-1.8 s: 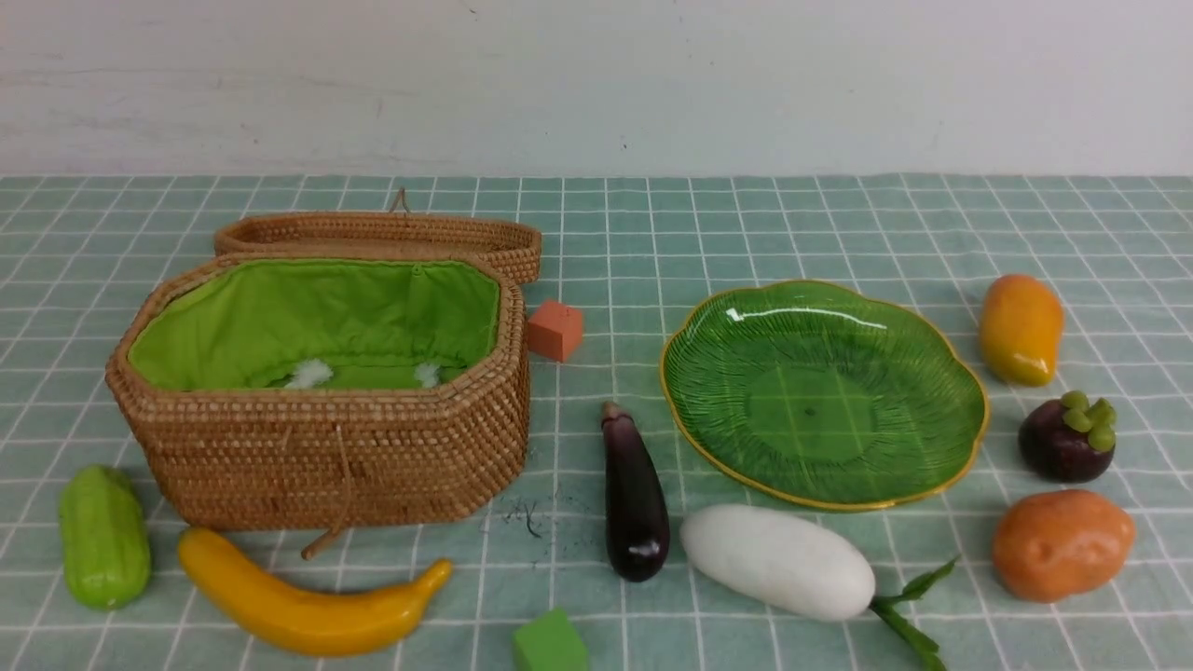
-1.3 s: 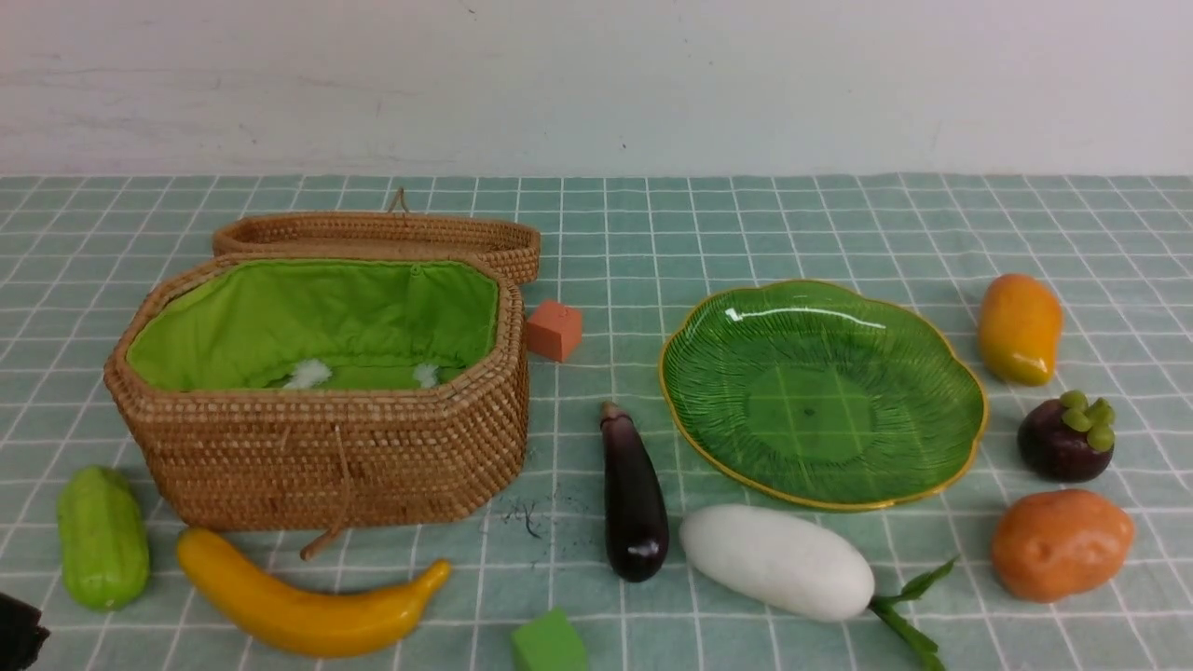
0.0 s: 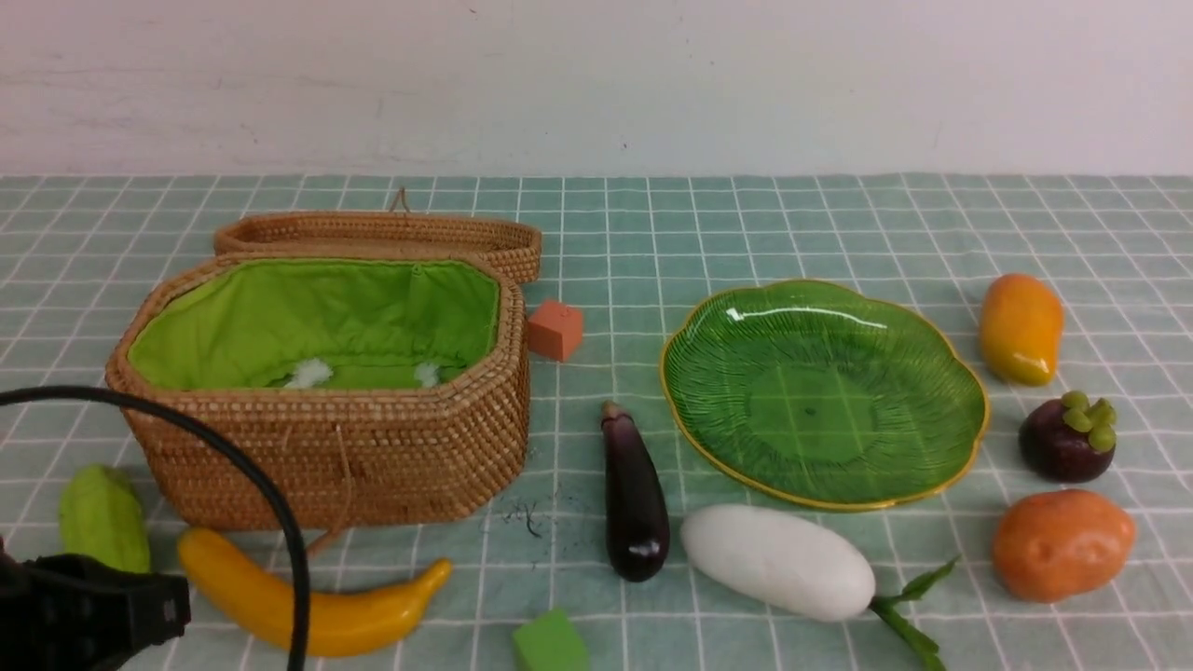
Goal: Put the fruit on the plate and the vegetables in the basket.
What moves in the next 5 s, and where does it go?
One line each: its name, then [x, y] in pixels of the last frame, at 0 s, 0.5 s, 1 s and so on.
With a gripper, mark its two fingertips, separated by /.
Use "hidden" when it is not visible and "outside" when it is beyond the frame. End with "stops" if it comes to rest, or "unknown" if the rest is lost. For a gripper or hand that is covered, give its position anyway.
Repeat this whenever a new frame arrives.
green gourd: [104, 537] [104, 537] [104, 537] [104, 537] [102, 537] [95, 539] [84, 539] [181, 428] [277, 318] [328, 318] hidden
robot's left gripper: [177, 609]/[177, 609] [15, 574]/[15, 574] [52, 590]/[52, 590] [17, 584]/[99, 535] [30, 581]/[126, 524] [51, 574]/[138, 528] [57, 566]/[124, 537] outside/[69, 370] [238, 201]/[281, 257] [273, 240]/[312, 310] [283, 267]/[308, 294]
robot's right gripper: outside outside [1177, 564]/[1178, 550] [1179, 568]/[1180, 550] [1177, 563]/[1179, 541] [1178, 564]/[1179, 540] [1182, 590]/[1183, 565] [1175, 556]/[1177, 529] [1177, 371]/[1187, 347] [1177, 357]/[1189, 334] [1190, 273]/outside

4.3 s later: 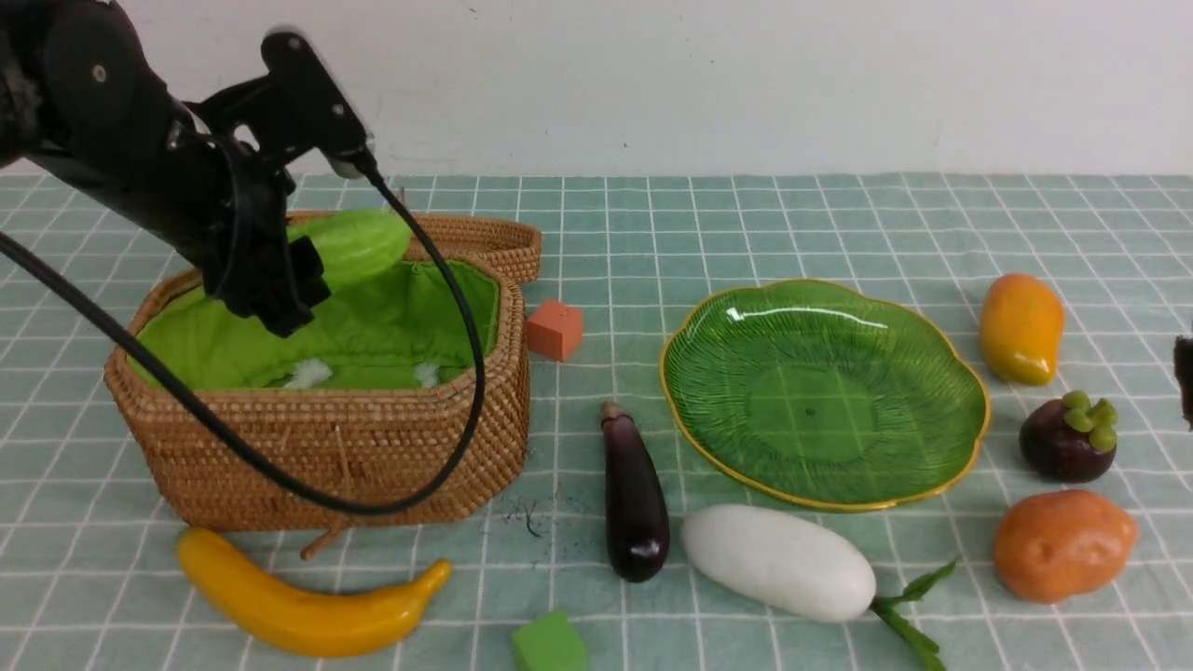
green gourd: [335, 252] [321, 384] hidden hidden hidden hidden hidden hidden hidden hidden hidden
yellow banana: [309, 604] [309, 604] [307, 605] [295, 611] [302, 581] [555, 418] [748, 354] [795, 404] [820, 431] stops
robot's left gripper: [283, 242]/[316, 297] [257, 241]/[310, 316] [310, 595]/[310, 599] [355, 594]/outside [335, 638]/outside [623, 329]/[641, 383] [854, 358]/[873, 396] [856, 363]/[899, 439] [704, 306]/[705, 306] [610, 445]/[680, 467] [606, 477]/[660, 495]
robot's right gripper: [1176, 377]/[1187, 353] [1188, 281]/outside [1179, 336]/[1191, 312] [1172, 441]/[1181, 414] [1167, 452]/[1175, 424] outside outside outside outside outside outside

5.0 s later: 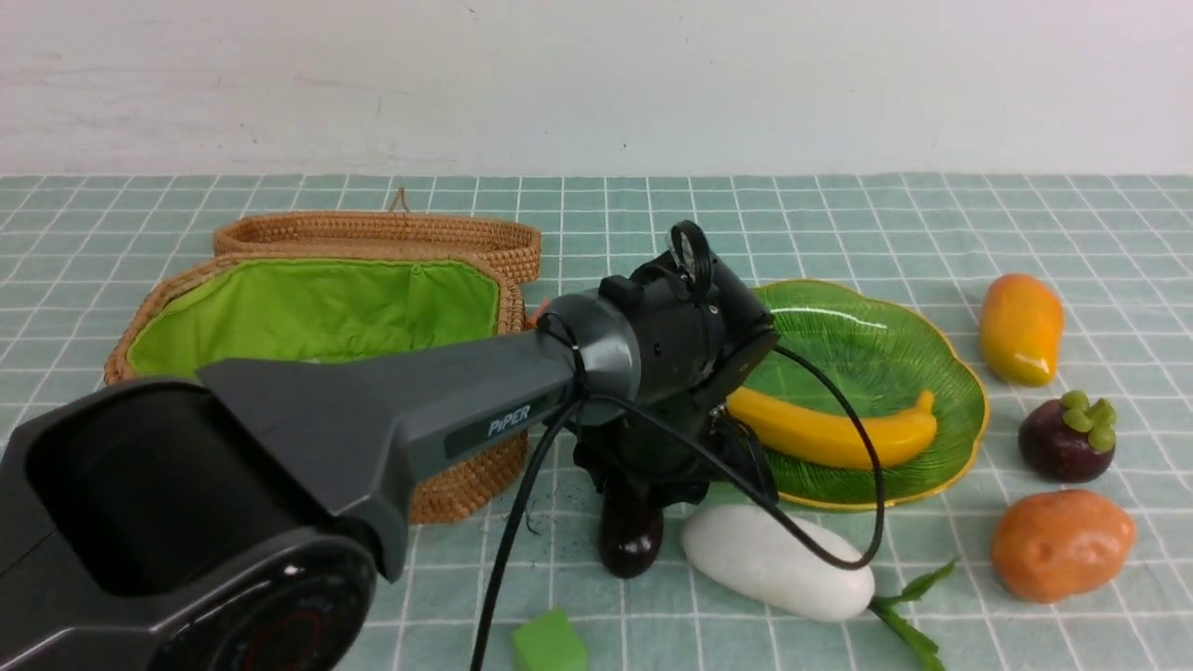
purple eggplant: [630, 492] [603, 370] [342, 264] [351, 363] [354, 378] stops
white radish with leaves: [790, 567] [790, 567] [790, 567] [790, 567] [790, 567] [790, 567] [792, 566] [803, 563] [809, 561] [811, 598] [815, 613]
robot's left gripper: [606, 477]/[660, 495] [628, 321]/[691, 348] [325, 255]/[341, 311] [286, 257]/[343, 330] [285, 119]/[285, 119] [172, 609]/[172, 609] [165, 597]/[165, 597] [166, 612]/[166, 612] [163, 612]/[163, 612] [163, 612]/[163, 612] [162, 597]/[162, 597]
robot's right gripper: outside outside outside outside [1037, 428]/[1061, 412] [826, 547]/[851, 519] [752, 562]/[790, 495] [769, 590]/[790, 514] [766, 578]/[783, 495] [769, 625]/[781, 541] [766, 664]/[778, 583]

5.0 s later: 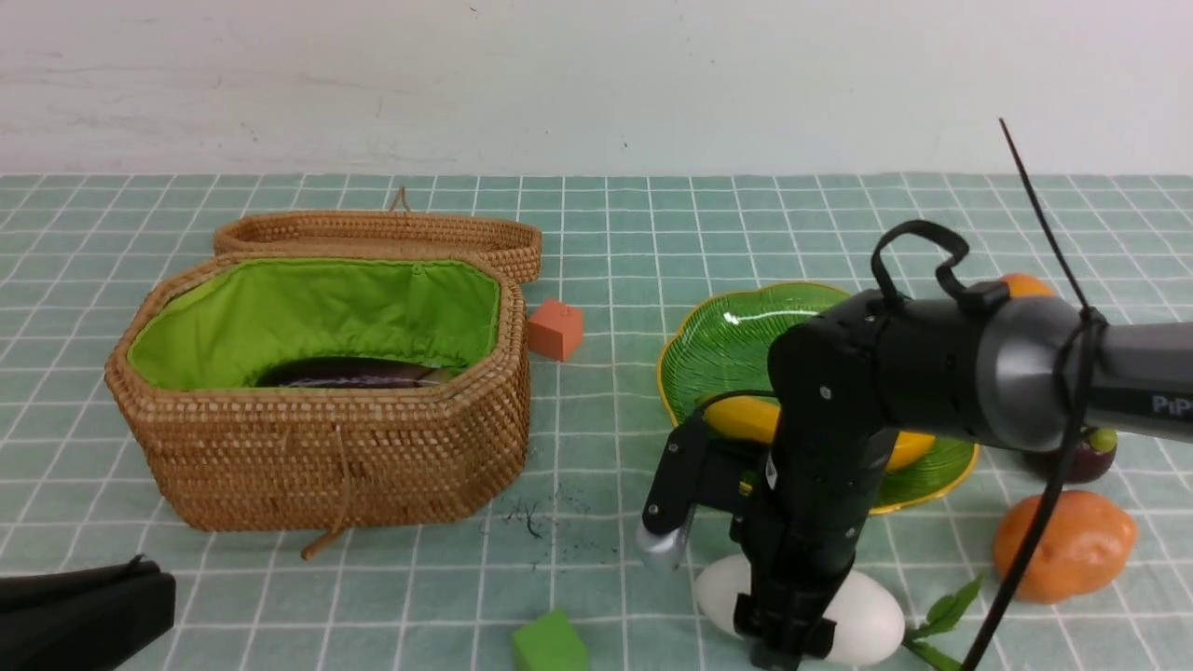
white radish with leaves: [815, 613] [804, 584] [794, 554] [703, 454] [369, 209] [343, 349] stops
robot's left gripper: [162, 597]/[162, 597] [163, 593]/[163, 593] [164, 593]/[164, 593] [160, 591]/[160, 591] outside outside [155, 579]/[155, 579] [220, 632]/[220, 632] [221, 641]/[221, 641] [222, 651]/[222, 651] [222, 652]/[222, 652]
robot's right gripper: [766, 664]/[778, 583] [767, 661]/[777, 588] [767, 662]/[776, 588] [666, 488]/[702, 425] [236, 152]/[294, 93] [234, 240]/[307, 172] [712, 217]/[727, 208] [1092, 485]/[1161, 499] [1010, 506]/[1109, 555] [1003, 517]/[1101, 550] [1011, 517]/[1111, 550]

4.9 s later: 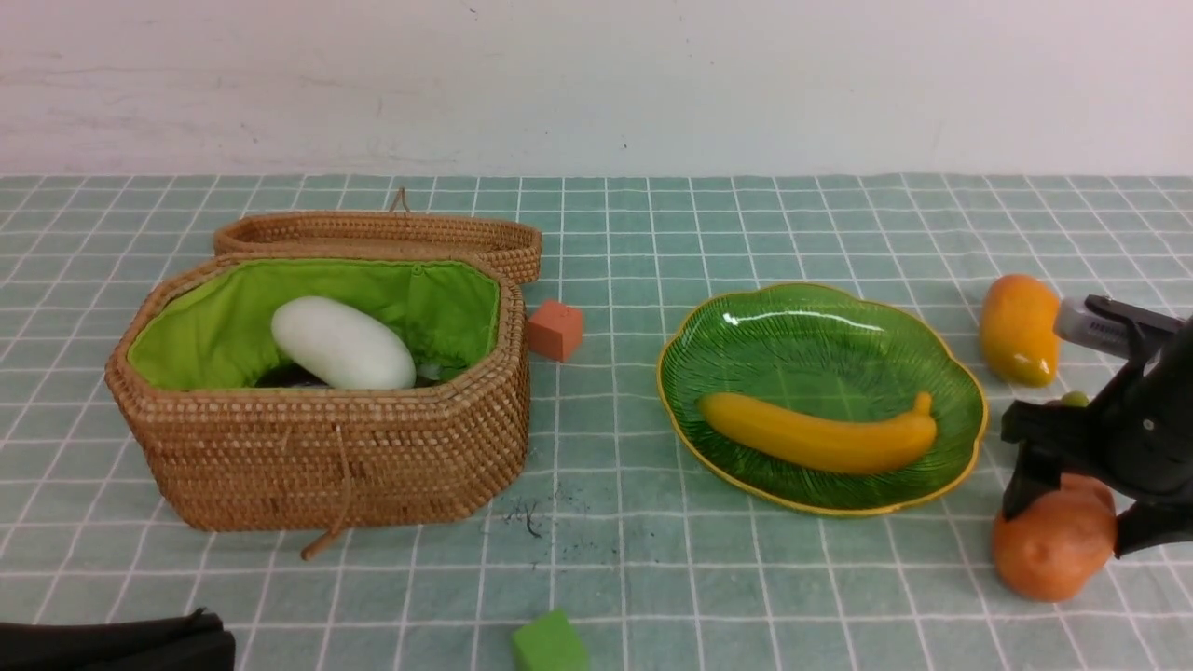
orange-brown potato: [1055, 539] [1079, 555] [1088, 558] [830, 373] [475, 119] [461, 218] [446, 317] [440, 356] stops
dark purple mangosteen: [1068, 438] [1068, 438] [1068, 438] [1068, 438] [1068, 438] [1068, 438] [1068, 438] [1068, 438] [1068, 438] [1058, 424] [926, 352]
robot's left gripper: [222, 652]/[222, 652] [226, 655]/[226, 655] [228, 657]/[228, 657] [225, 632]/[225, 632] [154, 507]/[154, 507] [113, 481]/[113, 481] [153, 500]/[153, 500] [288, 608]/[288, 608] [292, 614]/[292, 614] [295, 624]/[295, 624] [293, 584]/[293, 584]
robot's right gripper: [1011, 518]/[1110, 548] [1011, 561]/[1117, 600] [1028, 557]/[1123, 573] [1040, 526]/[1143, 543] [466, 220]/[541, 175] [337, 308]/[407, 239] [601, 125]/[645, 79] [1106, 290]/[1151, 285] [1033, 425]/[1133, 442] [1021, 445]/[1101, 454] [890, 359]/[964, 361]

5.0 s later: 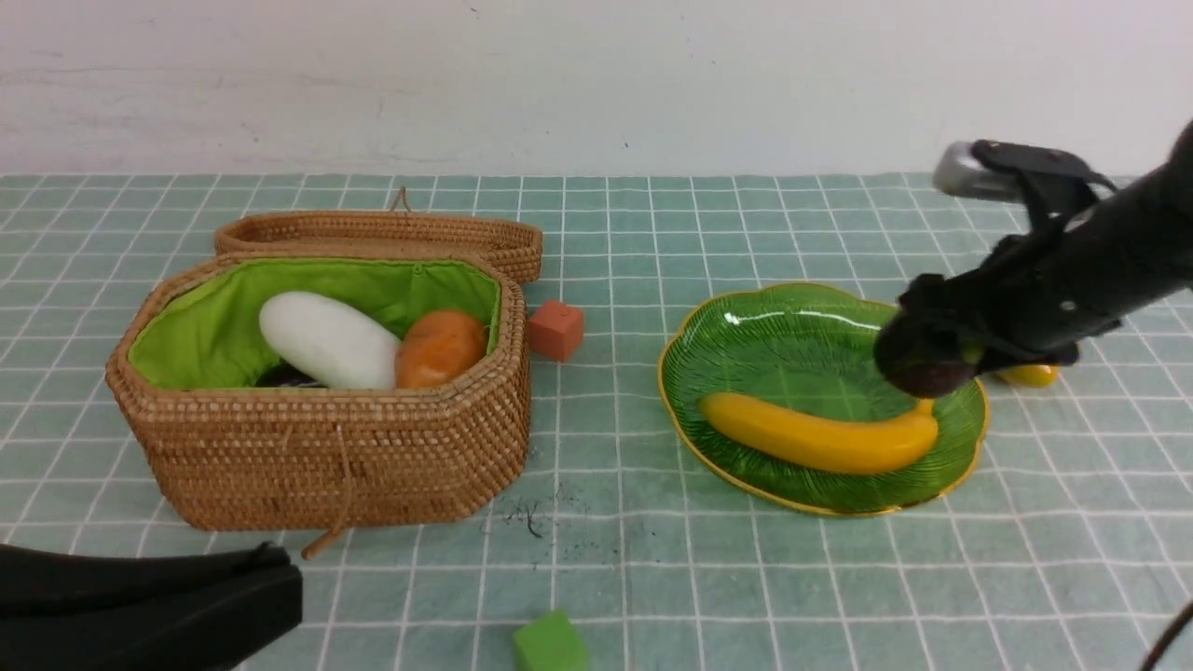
dark purple mangosteen: [926, 352] [844, 378] [871, 352] [861, 345] [858, 344] hidden hidden [861, 345] stops
yellow-orange mango: [1021, 330] [1021, 330] [1021, 330] [1027, 324] [1022, 253] [893, 294] [804, 354] [781, 367] stops
robot's left gripper: [293, 584]/[293, 584] [296, 601]/[296, 601] [296, 602]/[296, 602] [296, 602]/[296, 602] [297, 607]/[298, 608] [291, 577]/[292, 579] [287, 575]/[288, 578] [239, 580]/[239, 580] [167, 666]/[167, 666] outside outside
robot's right gripper: [890, 359]/[964, 361] [824, 349]/[906, 337] [1016, 288]/[1092, 306] [985, 318]/[1059, 341] [986, 342]/[1049, 355] [827, 311]/[891, 313] [765, 368]/[846, 363] [943, 282]/[976, 277] outside outside outside

